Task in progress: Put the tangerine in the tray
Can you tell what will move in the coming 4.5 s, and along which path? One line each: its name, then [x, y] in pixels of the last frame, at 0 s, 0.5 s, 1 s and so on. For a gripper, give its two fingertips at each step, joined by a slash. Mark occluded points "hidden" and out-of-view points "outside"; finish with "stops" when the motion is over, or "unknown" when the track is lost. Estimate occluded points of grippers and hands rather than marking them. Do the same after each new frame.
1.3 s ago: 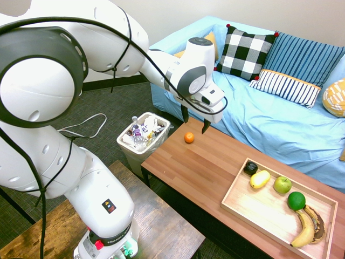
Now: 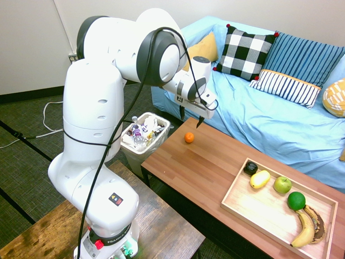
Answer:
small orange tangerine: [189, 138] [189, 138] [189, 138] [192, 135] [197, 131] [241, 135] [272, 168] [268, 189] [261, 204] [261, 206]
robot gripper: [182, 120]/[197, 128] [181, 131]/[195, 138] [182, 136]/[194, 142] [187, 134]/[196, 139] [193, 130]/[201, 134] [237, 133]/[245, 139] [268, 165]/[276, 173] [264, 186]/[271, 195] [258, 201]/[264, 210] [257, 203]/[264, 212]

